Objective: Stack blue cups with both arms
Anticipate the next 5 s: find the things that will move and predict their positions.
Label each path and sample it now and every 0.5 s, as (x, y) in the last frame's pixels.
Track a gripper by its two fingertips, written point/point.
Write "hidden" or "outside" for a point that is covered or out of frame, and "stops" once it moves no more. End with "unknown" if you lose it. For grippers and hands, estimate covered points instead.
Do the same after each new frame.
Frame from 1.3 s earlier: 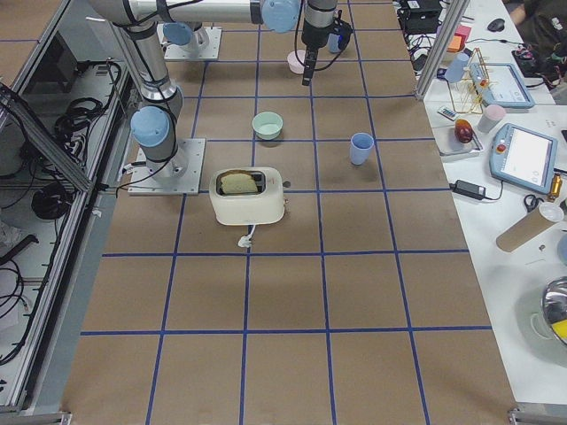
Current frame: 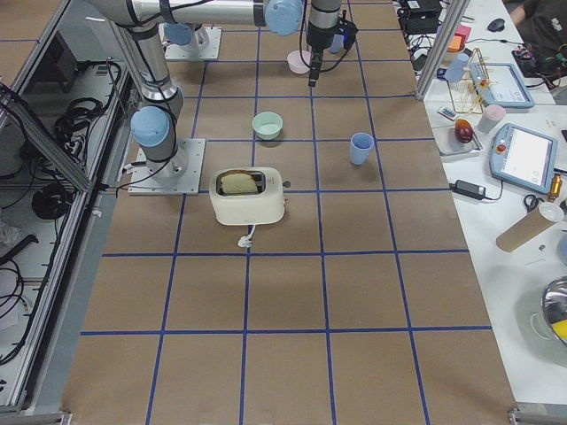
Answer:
blue cup: (361, 149) (361, 149) (361, 149) (360, 149) (359, 149) (359, 149) (360, 150) (349, 122) (336, 92) (323, 75) (310, 67)
blue cup: (336, 40) hidden hidden (339, 37) (330, 51) (306, 79) (300, 85) stops
right gripper: (312, 87)/(312, 83) (340, 107)/(340, 103) (363, 128)/(363, 124) (369, 151)/(369, 146) (366, 157)/(366, 153) (364, 157)/(364, 153) (364, 155)/(364, 152) (352, 126)/(352, 123) (339, 93)/(339, 91) (325, 75)/(325, 73) (311, 68)/(311, 66)
left gripper: outside outside outside (339, 39)/(339, 37) (331, 52)/(331, 49) (308, 77)/(308, 75) (303, 83)/(303, 80) outside outside outside outside

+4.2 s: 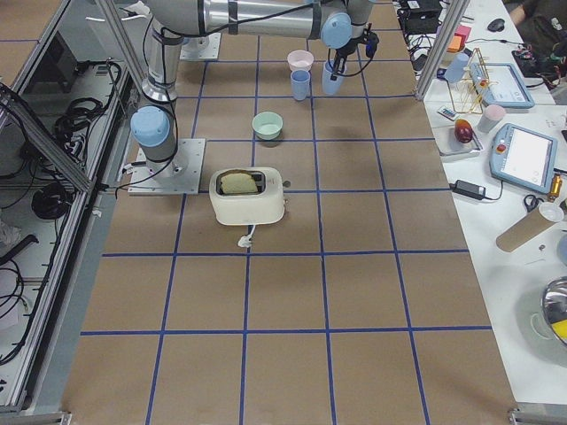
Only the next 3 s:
blue cup: (331, 79) (318, 72) (304, 64) (300, 66) (300, 72) stops
right gripper: (333, 80)/(333, 77) (319, 72)/(319, 70) (306, 65)/(306, 63) (306, 65)/(306, 62) (314, 68)/(313, 65) (321, 72)/(320, 69) (326, 80)/(326, 75)

